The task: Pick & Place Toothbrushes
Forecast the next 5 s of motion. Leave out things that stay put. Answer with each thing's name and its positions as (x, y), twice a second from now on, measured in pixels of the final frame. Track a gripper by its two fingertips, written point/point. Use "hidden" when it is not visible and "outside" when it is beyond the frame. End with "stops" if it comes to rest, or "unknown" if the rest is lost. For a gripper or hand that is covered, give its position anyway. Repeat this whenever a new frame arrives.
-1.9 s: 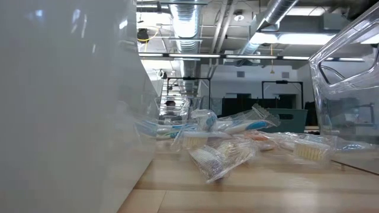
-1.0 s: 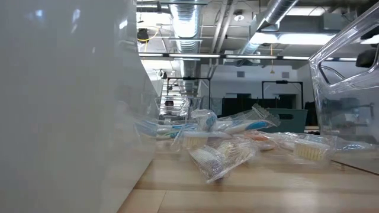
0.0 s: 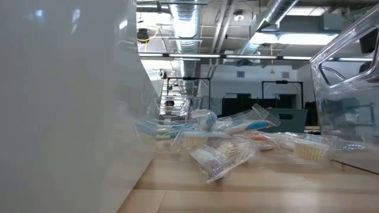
robot's left gripper: outside outside outside outside outside (163, 13)/(167, 10) (171, 15)/(174, 10) (171, 14)/(174, 10) (173, 14)/(175, 9) (174, 19)/(176, 15) (171, 16)/(173, 11)
robot's right gripper: outside outside outside (312, 15)/(307, 14) (305, 4)/(304, 3) (282, 44)/(282, 43) (266, 60)/(266, 61) (273, 80)/(274, 84) (282, 103)/(284, 106) (296, 123)/(299, 125) (278, 120)/(291, 127)

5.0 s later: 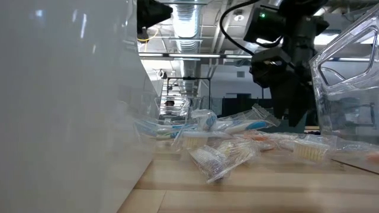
white toothbrush in clear wrapper: (320, 141) (320, 141) (320, 141) (320, 141) (320, 141) (320, 141) (320, 141) (320, 138) (304, 115) (276, 83) (264, 81)
robot's left gripper: (171, 16)/(173, 11) (167, 13)/(169, 8) (167, 14)/(169, 9) (168, 12)/(169, 7) (169, 10)/(170, 5) (169, 9)/(170, 4) (169, 8)/(170, 2) (169, 7)/(170, 1) (169, 8)/(170, 2) (169, 10)/(170, 4) (169, 5)/outside
robot's right gripper: (278, 120)/(291, 127) (275, 130)/(292, 135) (267, 134)/(283, 140) (269, 135)/(283, 140) (271, 138)/(283, 141) (270, 139)/(281, 141) (277, 153)/(288, 154) (283, 149)/(285, 150) (277, 127)/(277, 127) (259, 84)/(259, 84) (260, 81)/(260, 81)

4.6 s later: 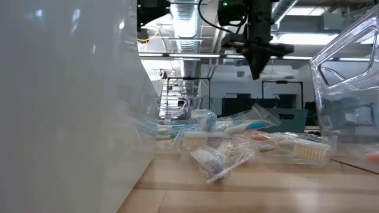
white toothbrush in clear wrapper: (270, 76) (263, 82) (269, 96) (274, 109) hidden hidden hidden hidden hidden hidden hidden
robot's left gripper: (169, 11)/(170, 5) (168, 4)/outside (165, 0)/outside stops
robot's right gripper: (256, 79)/(256, 79) (260, 84)/(260, 84) (259, 106)/(259, 106) (272, 113)/(272, 113) (270, 114)/(270, 114) (270, 114)/(270, 114) (277, 114)/(277, 114) (275, 114)/(275, 114) stops

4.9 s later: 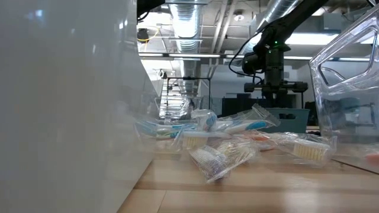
robot's right gripper: (273, 114)/(273, 114) (272, 114)/(272, 114) (272, 114)/(272, 114) (272, 114)/(273, 114) (266, 114)/(277, 114) (250, 99)/(262, 102) (238, 88)/(247, 92) (235, 85)/(238, 89) (253, 83)/(254, 86) (289, 58)/(288, 60) (302, 49)/(302, 49)

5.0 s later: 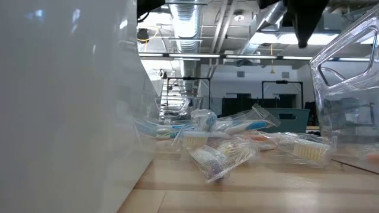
clear plastic bin: (351, 94) (351, 94) (351, 94) (350, 94) (348, 95) (345, 97) (345, 98) (348, 100) (354, 105) stops
robot's right gripper: (302, 49)/(302, 49) (358, 49)/(357, 49) outside outside outside outside outside outside outside outside (362, 94)/(362, 94)

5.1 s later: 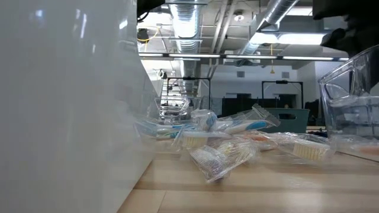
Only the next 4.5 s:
robot's right gripper: (358, 96)/(358, 96) (327, 39)/(327, 39) (314, 69)/(314, 69) (354, 79)/(354, 79) (354, 71)/(354, 71) outside (300, 22)/(300, 22) (346, 80)/(346, 80) (350, 102)/(350, 102) (329, 106)/(329, 106)

